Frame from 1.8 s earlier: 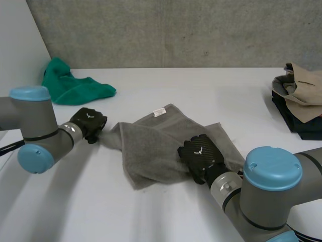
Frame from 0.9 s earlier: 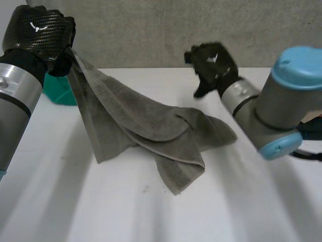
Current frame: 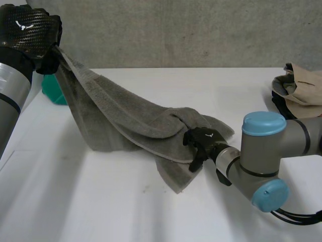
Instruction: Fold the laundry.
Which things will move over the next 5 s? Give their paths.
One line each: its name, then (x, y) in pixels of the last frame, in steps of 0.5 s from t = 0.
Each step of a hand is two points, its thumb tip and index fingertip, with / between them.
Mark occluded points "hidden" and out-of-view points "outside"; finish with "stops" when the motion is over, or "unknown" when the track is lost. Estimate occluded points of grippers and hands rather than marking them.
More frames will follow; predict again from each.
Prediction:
grey towel: (137, 121) (130, 108) (154, 58) (171, 13) (169, 108) (164, 124) (164, 123) (162, 123) (165, 124) stops
left robot hand: (54, 60)/(58, 46) (41, 46)/(43, 29) outside (69, 11)/(70, 1) (78, 94)/(80, 83) (66, 106)/(70, 94) (66, 106)/(70, 95) (66, 107)/(70, 96) (66, 107)/(70, 96) stops
right robot hand: (192, 170)/(185, 143) (216, 96)/(214, 82) outside (246, 28)/(239, 10) (229, 135)/(222, 100) (246, 170)/(236, 139) (244, 168)/(231, 140) (233, 141)/(228, 129) (237, 146)/(228, 123) (238, 166)/(227, 141) (237, 156)/(226, 133)

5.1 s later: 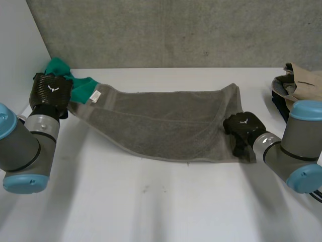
grey towel: (165, 124) (165, 124) (165, 124) (164, 122) (171, 120) (163, 58) (160, 39) (164, 82) (168, 126) (171, 140) (171, 144)
left robot hand: (66, 109)/(70, 99) (66, 110)/(70, 99) (65, 110)/(70, 99) (64, 109)/(68, 98) (36, 129)/(45, 111) (50, 69)/(55, 53) (56, 50)/(60, 35) (51, 92)/(57, 78) (45, 135)/(53, 120) (63, 137)/(69, 127) (82, 125)/(86, 110)
right robot hand: (236, 154)/(226, 132) (233, 157)/(221, 128) (197, 170)/(187, 140) (210, 149)/(202, 133) (283, 96)/(267, 79) (261, 60)/(249, 41) (254, 56)/(245, 37) (271, 101)/(260, 84) (287, 146)/(275, 132) (269, 137)/(259, 123) (249, 121)/(240, 100)

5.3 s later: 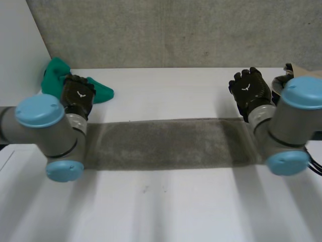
grey towel: (170, 144) (171, 144) (182, 146) (207, 148) (176, 147) (169, 151) (164, 152) (158, 156) (153, 157) (152, 157) (154, 151)
left robot hand: (88, 112)/(94, 87) (81, 136)/(92, 94) (80, 136)/(90, 95) (69, 133)/(79, 88) (93, 126)/(106, 79) (106, 129)/(119, 82) (116, 131)/(127, 84) (138, 141)/(149, 98) (132, 158)/(142, 124) (138, 144)/(161, 101) (145, 140)/(174, 91)
right robot hand: (245, 118)/(231, 85) (275, 164)/(262, 137) (285, 150)/(279, 135) (257, 134)/(250, 114) (174, 158)/(155, 129) (178, 162)/(161, 132) (172, 153)/(160, 121) (184, 155)/(171, 112) (181, 162)/(168, 122) (170, 181)/(152, 140) (158, 181)/(145, 148)

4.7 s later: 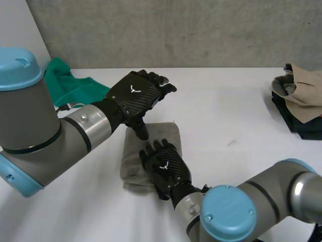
grey towel: (151, 157) (156, 148) (226, 64) (288, 54) (310, 74) stops
left robot hand: (145, 138)/(176, 90) (144, 142)/(174, 92) (139, 134)/(167, 84) (138, 133)/(166, 83) (140, 134)/(167, 84) (136, 122)/(161, 69) (86, 98)/(100, 53) (56, 91)/(64, 58) (58, 99)/(66, 74) (61, 106)/(69, 90) (61, 103)/(70, 87)
right robot hand: (161, 196)/(141, 153) (156, 171)/(148, 145) (237, 73)/(229, 50) outside outside outside (241, 119)/(223, 73) (239, 129)/(221, 84) (236, 147)/(217, 103) (233, 164)/(214, 122) (234, 167)/(214, 125)

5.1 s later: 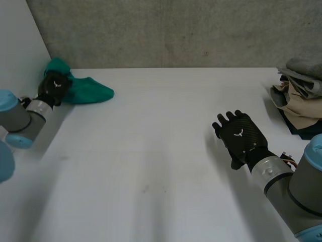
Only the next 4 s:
green towel: (73, 86) (114, 90) (161, 140) (170, 150) (170, 150) (158, 133) (169, 150) (169, 135) (170, 120)
left robot hand: (60, 102)/(70, 86) (138, 81)/(150, 62) (166, 122)/(192, 76) (121, 143)/(141, 110) (121, 139)/(137, 114) (135, 144)/(152, 115) (126, 114)/(134, 100) (112, 113)/(121, 93) (99, 112)/(109, 86)
right robot hand: (234, 167)/(214, 125) (255, 153)/(240, 109) (259, 153)/(241, 110) (246, 193)/(221, 148) (227, 197)/(215, 170) (214, 144)/(194, 115) (221, 146)/(203, 123) (212, 169)/(196, 147) (202, 192)/(188, 172)

